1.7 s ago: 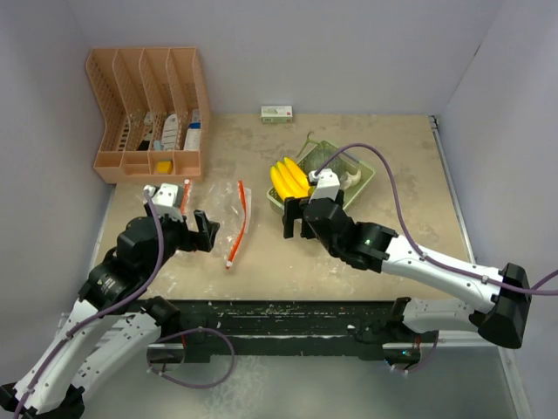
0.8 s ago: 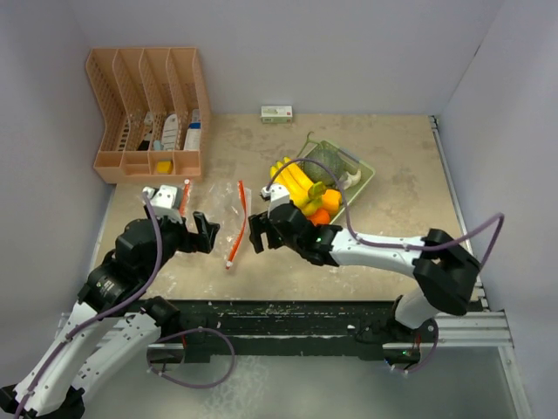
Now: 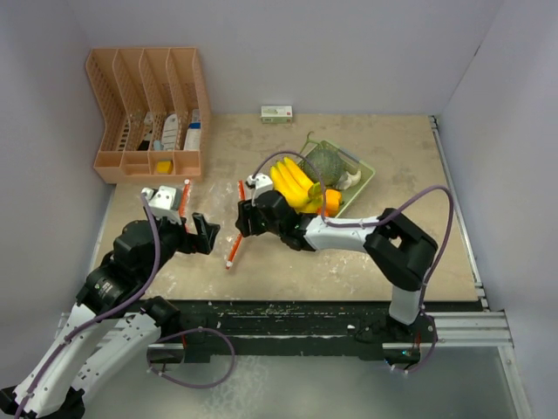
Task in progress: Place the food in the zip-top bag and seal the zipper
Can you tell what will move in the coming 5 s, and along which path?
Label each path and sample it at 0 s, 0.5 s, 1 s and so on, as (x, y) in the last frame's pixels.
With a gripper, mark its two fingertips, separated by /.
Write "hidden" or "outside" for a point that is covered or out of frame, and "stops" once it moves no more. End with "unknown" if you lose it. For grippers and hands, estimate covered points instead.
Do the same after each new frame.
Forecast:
clear zip-top bag with orange zipper: (222, 220) (228, 216) (233, 210) (238, 202) (241, 198) (242, 197) (238, 191) (236, 188) (229, 201) stops
robot's left gripper: (188, 218)/(218, 225) (191, 218)/(221, 226) (218, 222)/(241, 232) (232, 221)/(255, 231) (241, 219)/(262, 228) (248, 220)/(265, 226) (258, 221)/(258, 221) (251, 216)/(251, 216) (250, 218)/(250, 218) (249, 221)/(249, 221) (245, 222)/(245, 222)
robot's right gripper: (237, 224)/(251, 218) (245, 222)/(247, 222) (253, 200)/(253, 200) (255, 199)/(256, 199) (255, 199)/(255, 199) (253, 199)/(253, 199) (252, 199)/(256, 198) (255, 202)/(276, 196) (254, 210)/(274, 205) (248, 211)/(257, 208) (266, 211)/(267, 211)

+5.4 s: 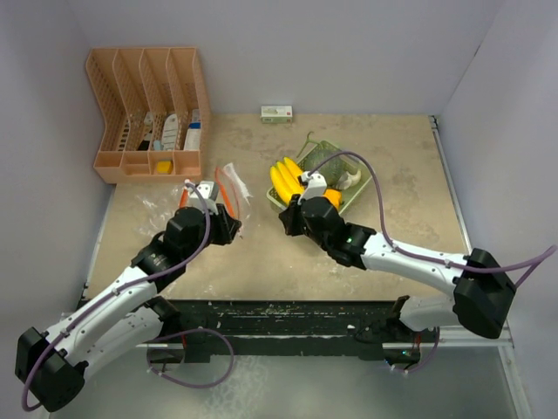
clear zip-top bag with orange zipper: (227, 198) (209, 233) (209, 237) (210, 236) (220, 227) (230, 217) (235, 208) (240, 200) (244, 199) (241, 200) (240, 197)
robot's left gripper: (235, 221)/(240, 222) (226, 221)/(236, 222) (158, 206)/(188, 196) (159, 211)/(191, 203) (155, 211)/(187, 204) (173, 211)/(204, 209) (201, 204)/(226, 208) (214, 202)/(229, 204) (221, 201)/(235, 202) (237, 198)/(238, 198) (220, 204)/(220, 204)
robot's right gripper: (280, 214)/(280, 214) (260, 221)/(276, 216) (225, 246)/(242, 234) (203, 253)/(228, 237) (233, 247)/(233, 247) (250, 225)/(250, 225) (242, 219)/(242, 219) (244, 222)/(244, 222) (243, 222)/(244, 222) (242, 226)/(243, 226) (272, 216)/(274, 215)

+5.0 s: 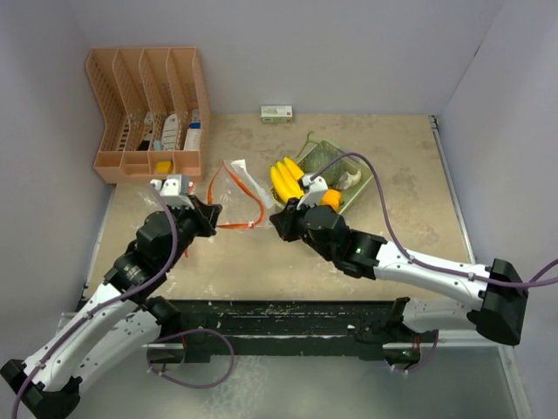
clear zip-top bag with orange zipper: (240, 197) (230, 209) (227, 214) (225, 214) (222, 214) (223, 213) (225, 215) (229, 217) stops
robot's left gripper: (219, 204)/(219, 204) (215, 210)/(215, 210) (216, 208)/(216, 208) (218, 207)/(218, 207) (197, 209)/(197, 209) (182, 208)/(182, 208) (200, 210)/(200, 210) (207, 207)/(207, 207) stops
robot's right gripper: (272, 215)/(275, 215) (248, 196)/(260, 191) (224, 206)/(238, 199) (225, 205)/(237, 201) (261, 204)/(261, 204) (256, 205)/(256, 205) (241, 210)/(259, 205) (261, 196)/(293, 194) (301, 197)/(333, 202) (305, 189)/(328, 196) (322, 187)/(330, 190)

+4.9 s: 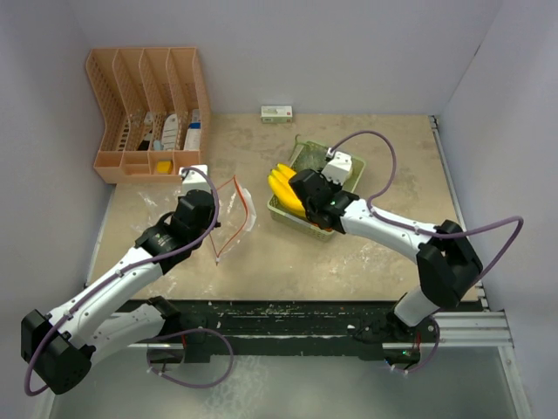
clear zip-top bag with orange zipper: (230, 217) (230, 217) (230, 217) (228, 217) (222, 215) (225, 216) (224, 216) (222, 216) (218, 216) (212, 214) (213, 216)
yellow banana bunch: (294, 190) (307, 175) (279, 192) (261, 199) (258, 211) (257, 214) (262, 206) (249, 215) (247, 219) (249, 221) (259, 219)
robot's left gripper: (209, 207)/(209, 207) (209, 207)/(209, 207) (209, 207)/(209, 207) (210, 207)/(210, 207) (206, 204)/(206, 204) (212, 204)/(212, 204) (214, 207)/(214, 207) (214, 206)/(214, 206) (211, 205)/(211, 205) (220, 203)/(220, 203) (217, 207)/(217, 207)
robot's right gripper: (320, 189)/(328, 191) (333, 171)/(343, 174) (303, 183)/(313, 183) (275, 194)/(284, 194) (281, 201)/(290, 202) (281, 202)/(291, 202) (287, 197)/(297, 197) (271, 201)/(281, 202) (270, 210)/(280, 210) (265, 204)/(275, 204) (275, 207)/(285, 205)

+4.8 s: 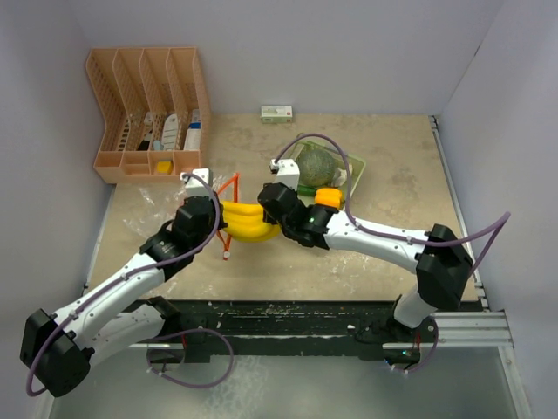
clear zip-top bag with orange zipper: (212, 214) (214, 217) stops
yellow banana bunch: (249, 221) (270, 217) (264, 231) (268, 255) (271, 260) (272, 258) (271, 257) (271, 249) (265, 222) (254, 204) (256, 207)
robot's right gripper: (266, 205)/(276, 204) (291, 202)/(302, 200) (287, 203)/(297, 199) (275, 238)/(293, 227) (279, 248)/(303, 234) (290, 242)/(311, 234) (291, 244)/(302, 241) (298, 235)/(304, 233) (290, 209)/(297, 207) (279, 196)/(285, 196) (280, 205)/(287, 205)

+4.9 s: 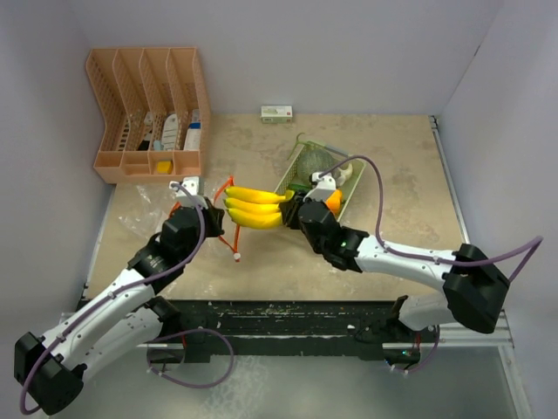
clear zip-top bag with orange zipper: (221, 218) (210, 217) (201, 216) (199, 216) (199, 216) (208, 215) (217, 213) (212, 208) (181, 207) (186, 220) (204, 225)
yellow banana bunch: (258, 207) (250, 209) (243, 214) (249, 234) (243, 231) (242, 233) (255, 237) (273, 242) (272, 251) (256, 241) (257, 225)
robot's left gripper: (222, 210)/(222, 210) (218, 209)/(218, 209) (212, 211)/(212, 211) (214, 206)/(214, 206) (217, 205)/(217, 205) (200, 192)/(200, 192) (203, 216)/(203, 216) (194, 204)/(194, 204) (174, 191)/(174, 191) (203, 215)/(203, 215) (203, 213)/(203, 213)
robot's right gripper: (283, 203)/(290, 204) (271, 203)/(278, 203) (269, 212)/(276, 213) (273, 226)/(280, 225) (267, 214)/(275, 213) (266, 221)/(274, 220) (287, 227)/(294, 225) (295, 226)/(302, 223) (301, 239)/(308, 236) (279, 234)/(286, 232) (283, 218)/(289, 218)

